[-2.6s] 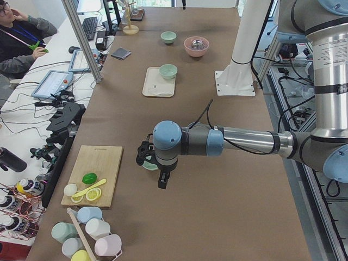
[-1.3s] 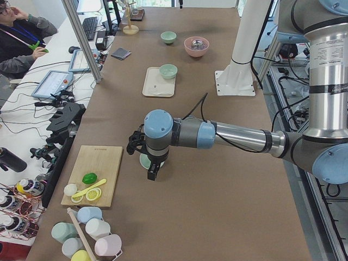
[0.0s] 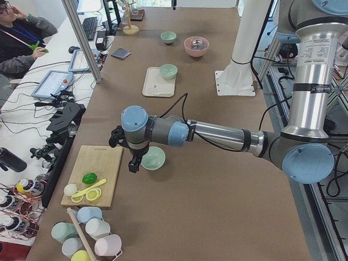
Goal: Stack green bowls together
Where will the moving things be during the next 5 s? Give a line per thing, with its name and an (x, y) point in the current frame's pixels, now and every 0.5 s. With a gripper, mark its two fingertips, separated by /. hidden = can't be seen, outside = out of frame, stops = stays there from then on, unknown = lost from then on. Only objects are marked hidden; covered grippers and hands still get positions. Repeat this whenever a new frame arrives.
green bowl: (153, 158) (153, 158) (153, 158) (153, 158) (153, 158) (152, 155) (148, 131) (150, 110) (157, 92) (163, 73) (167, 66)
robot's left gripper: (137, 170)/(145, 152) (141, 172)/(147, 155) (143, 176)/(149, 160) (147, 178)/(152, 164) (149, 176)/(153, 167) (150, 168)/(150, 168) (146, 151)/(146, 151) (150, 116)/(150, 115) (162, 84)/(162, 84) (168, 71)/(168, 70) (170, 71)/(170, 71)
robot's right gripper: (174, 11)/(173, 6) (173, 18)/(172, 13) (171, 23)/(172, 18) stops

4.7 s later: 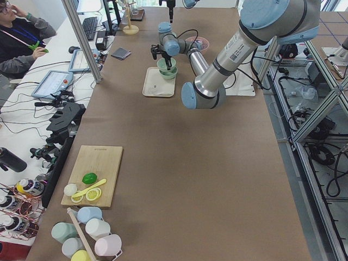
robot's left gripper: (169, 70)/(169, 70) (170, 72)/(170, 72) (170, 74)/(170, 73) (170, 75)/(170, 74) (170, 74)/(170, 74) (170, 75)/(170, 75) (170, 75)/(170, 75) (170, 76)/(170, 75) (170, 77)/(169, 73) (169, 80)/(166, 69) (162, 99)/(162, 87)

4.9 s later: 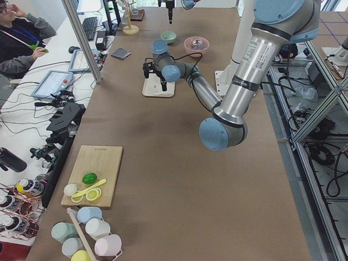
green bowl: (169, 38) (169, 38) (169, 38) (169, 38) (169, 38) (169, 38) (168, 37) (165, 36) (162, 37) (158, 43) (155, 49)
robot's left gripper: (165, 91)/(163, 79) (154, 125)/(158, 111) (152, 142)/(158, 127) (153, 143)/(158, 128) (153, 143)/(158, 129) (153, 144)/(158, 129) (153, 143)/(158, 129) (153, 144)/(158, 129) (152, 159)/(159, 143) (153, 188)/(161, 170) (154, 192)/(162, 173)
robot's right gripper: (170, 24)/(171, 19) (170, 27)/(170, 22) (169, 32)/(169, 28) (169, 33)/(169, 31) (170, 34)/(170, 32) (170, 34)/(170, 32) (170, 34)/(170, 33) (167, 32)/(167, 32) (160, 28)/(160, 27) (155, 29)/(156, 29) (158, 43)/(158, 43)

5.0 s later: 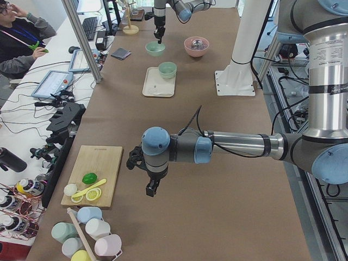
green bowl: (155, 49) (161, 57) (167, 65) stops
robot's right gripper: (158, 43)/(158, 42) (166, 55)/(167, 55) (170, 59)/(170, 59) (170, 60)/(171, 60) (171, 61)/(171, 60) (170, 62)/(171, 61) (170, 62)/(170, 62) (170, 62)/(170, 62) (168, 62)/(170, 60) (160, 53)/(164, 47) (154, 35)/(156, 29)

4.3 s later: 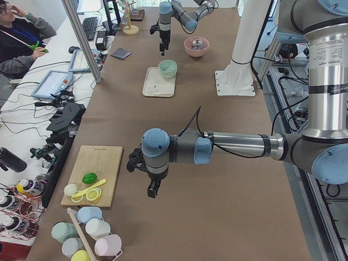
robot's left gripper: (155, 193)/(163, 174) (156, 192)/(160, 172) (155, 191)/(159, 171) (154, 189)/(159, 169) (154, 189)/(159, 169) (157, 190)/(161, 170) (157, 186)/(161, 166) (155, 180)/(160, 160) (156, 182)/(161, 163) stops
robot's right gripper: (163, 57)/(166, 53) (156, 42)/(158, 37) (158, 26)/(158, 20) (168, 13)/(167, 7) (176, 5)/outside stops

